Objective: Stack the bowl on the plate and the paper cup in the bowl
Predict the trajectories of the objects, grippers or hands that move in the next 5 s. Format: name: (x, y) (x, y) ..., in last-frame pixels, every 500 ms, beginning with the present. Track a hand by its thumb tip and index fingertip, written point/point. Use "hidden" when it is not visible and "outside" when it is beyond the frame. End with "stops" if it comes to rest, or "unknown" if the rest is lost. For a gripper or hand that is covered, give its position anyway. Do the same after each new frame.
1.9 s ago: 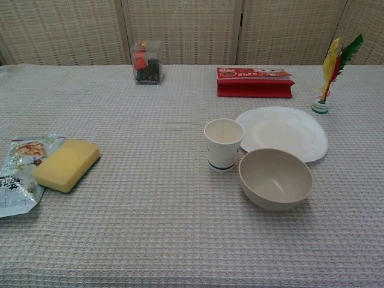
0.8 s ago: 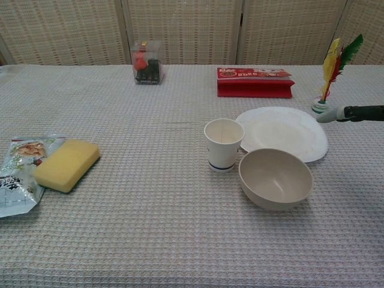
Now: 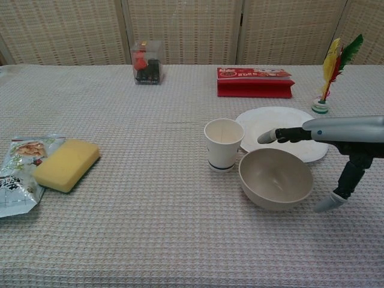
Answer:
beige bowl: (276, 179) (276, 179) (276, 176) (301, 141) (319, 117) (310, 116) (299, 121) (294, 124) stops
five-fingered robot hand: (314, 210)/(257, 141) (304, 209)/(253, 144) (294, 202)/(249, 140) (316, 166)/(275, 103) (330, 138)/(298, 84) (317, 133)/(294, 85) (304, 139)/(285, 92) (305, 136)/(284, 90) (322, 113)/(290, 61) (283, 128)/(241, 71) (230, 154)/(197, 101)

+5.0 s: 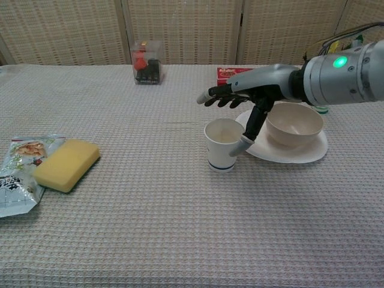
white paper cup: (223, 145) (223, 145) (223, 145) (226, 127) (266, 80) (310, 80) (317, 96) (304, 109) (299, 115) (297, 117) (296, 118)
five-fingered robot hand: (230, 154)/(197, 101) (230, 160)/(202, 121) (227, 154)/(209, 124) (228, 134)/(215, 106) (268, 86)/(256, 57) (312, 85)/(300, 57) (319, 101)/(306, 74) (306, 113)/(294, 88) (301, 119)/(289, 94) (306, 121)/(284, 84) outside

